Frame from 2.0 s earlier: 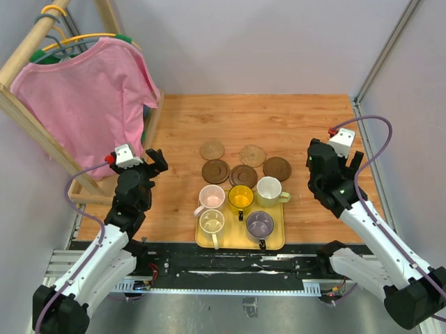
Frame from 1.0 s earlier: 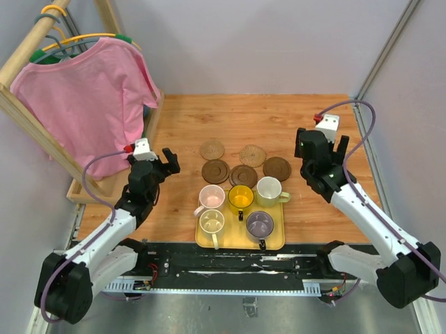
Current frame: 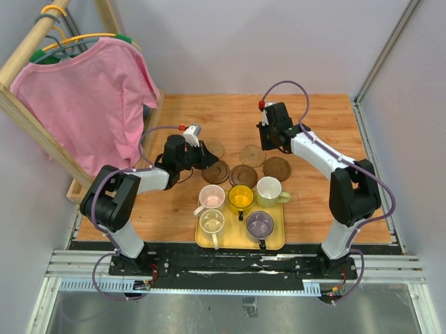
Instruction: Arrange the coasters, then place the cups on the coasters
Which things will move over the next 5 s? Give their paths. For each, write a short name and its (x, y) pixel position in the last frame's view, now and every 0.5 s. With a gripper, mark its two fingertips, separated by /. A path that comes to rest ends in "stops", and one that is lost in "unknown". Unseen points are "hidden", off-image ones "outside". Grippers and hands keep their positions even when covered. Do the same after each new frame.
dark brown wooden coaster: (215, 171) (215, 171) (215, 171) (214, 170) (194, 165) (185, 158) (183, 157) (183, 157) (183, 157) (186, 148) (187, 143)
dark brown wooden coaster: (243, 177) (243, 177) (243, 177) (243, 176) (232, 165) (230, 158) (229, 157) (229, 157) (229, 157) (236, 148) (238, 144)
light woven coaster: (252, 156) (252, 156) (252, 156) (252, 156) (254, 152) (255, 152) (255, 152) (255, 152) (255, 152) (261, 150) (264, 148)
robot's left gripper: (218, 159)/(218, 159) (220, 169)/(220, 169) (216, 168)/(216, 168) (213, 166)/(213, 166) (191, 162)/(191, 162) (181, 143)/(181, 143) (184, 141)/(184, 141) (182, 152)/(182, 152) (185, 153)/(185, 153) (188, 144)/(188, 144) (188, 140)/(188, 140)
robot's right gripper: (262, 146)/(262, 146) (252, 162)/(252, 162) (245, 169)/(245, 169) (240, 169)/(241, 169) (228, 157)/(228, 157) (237, 142)/(237, 142) (237, 139)/(238, 139) (228, 155)/(229, 155) (229, 154)/(229, 154) (236, 146)/(237, 146) (240, 142)/(240, 142)

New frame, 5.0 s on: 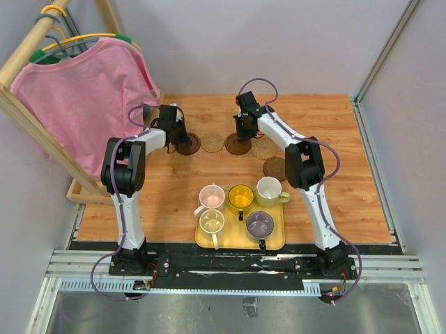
dark brown wooden coaster: (277, 168) (277, 168) (277, 168) (277, 168) (277, 168) (277, 168) (277, 168) (277, 168) (283, 165) (290, 156) (293, 150)
robot's left gripper: (188, 140)/(188, 140) (187, 139)/(187, 139) (186, 126)/(186, 126) (188, 139)/(188, 139) (189, 143)/(189, 143) (190, 142)/(190, 142) (190, 143)/(190, 143) (195, 146)/(195, 146) (196, 146)/(196, 146) stops
robot's right gripper: (240, 142)/(240, 142) (239, 140)/(240, 140) (242, 126)/(244, 125) (260, 149)/(261, 149) (263, 151)/(264, 151) (266, 150)/(267, 149) (273, 141)/(274, 141) (280, 172)/(280, 172) (286, 166)/(286, 166) (292, 153)/(293, 153) (298, 143)/(299, 143)

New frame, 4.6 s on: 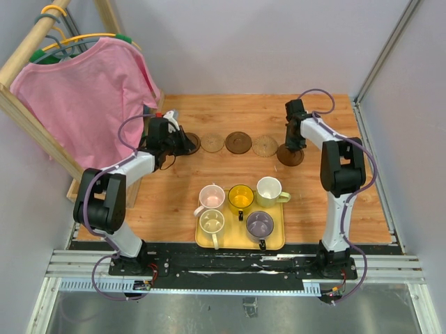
dark brown wooden coaster: (291, 154) (294, 150) (297, 145) (297, 145) (295, 145) stops
robot's left gripper: (196, 146)/(196, 146) (198, 144)/(198, 144) (201, 142)/(201, 142) (200, 142)/(200, 142) (200, 142)/(200, 142) (200, 142)/(200, 142) (200, 141)/(200, 141) (199, 142)/(199, 142) (200, 142)/(200, 142) (198, 140)/(198, 140) (190, 134)/(190, 134)
robot's right gripper: (293, 152)/(293, 152) (299, 143)/(299, 143) (298, 142)/(298, 142) (294, 142)/(294, 142) (292, 143)/(292, 143) (287, 144)/(287, 144) (289, 145)/(289, 145) (294, 145)/(294, 145) (296, 145)/(297, 145) (294, 134)/(295, 135) (269, 133)/(269, 133)

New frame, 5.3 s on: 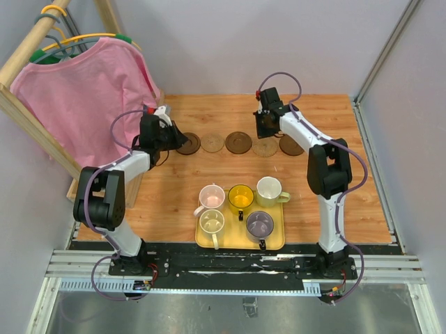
robot's left gripper: (187, 138)/(187, 138) (187, 138)/(187, 138) (189, 136)/(189, 136) (189, 137)/(190, 137) (190, 137)/(190, 137) (187, 129)/(188, 129) (182, 130)/(189, 131) (174, 131)/(189, 134) (177, 144)/(191, 147) (181, 151)/(194, 153) (182, 154)/(195, 157)
robot's right gripper: (259, 138)/(260, 138) (261, 143)/(261, 143) (262, 149)/(263, 149) (263, 147)/(263, 147) (263, 146)/(264, 146) (268, 134)/(270, 134) (272, 136)/(297, 133) (284, 129)/(311, 128) (287, 160)/(313, 156) (284, 198)/(305, 194) (278, 199)/(296, 195)

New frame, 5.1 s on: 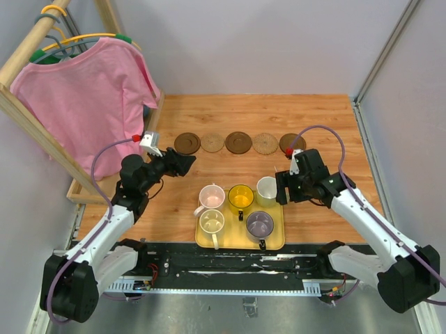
pale green mug: (270, 192) (268, 192) (267, 192) (266, 191) (266, 191) (266, 191) (268, 190) (267, 188) (272, 172) (279, 147) (297, 137)
robot's left gripper: (182, 154)/(195, 156) (182, 154)/(195, 156) (183, 158)/(195, 160) (183, 159)/(195, 161) (183, 159)/(195, 161) (183, 159)/(196, 161) (183, 160)/(196, 162) (183, 160)/(196, 161) (182, 158)/(195, 159) (179, 153)/(193, 154) (168, 147)/(182, 146)
robot's right gripper: (277, 200)/(294, 196) (276, 200)/(289, 197) (271, 206)/(283, 203) (271, 207)/(281, 204) (270, 206)/(280, 203) (271, 204)/(279, 202) (272, 205)/(275, 204) (271, 205)/(274, 204) (279, 186)/(282, 184) (283, 159)/(286, 158) (298, 148)/(302, 147)

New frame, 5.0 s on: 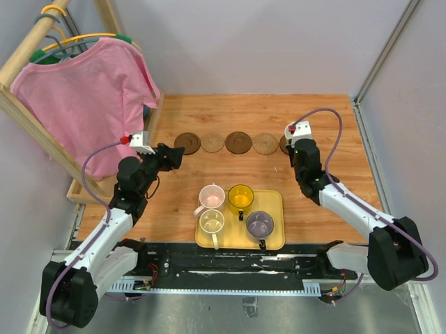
pale green mug: (296, 137) (307, 131) (303, 132) (300, 130) (298, 131) stops
robot's right gripper: (297, 149)/(301, 148) (304, 142)/(308, 141) (301, 142)/(304, 142) (297, 138)/(301, 138) (297, 140)/(300, 140) (297, 142)/(300, 142) (296, 143)/(299, 143) (295, 144)/(298, 144) (293, 140)/(300, 140) (289, 140)/(308, 140) (282, 154)/(306, 155)

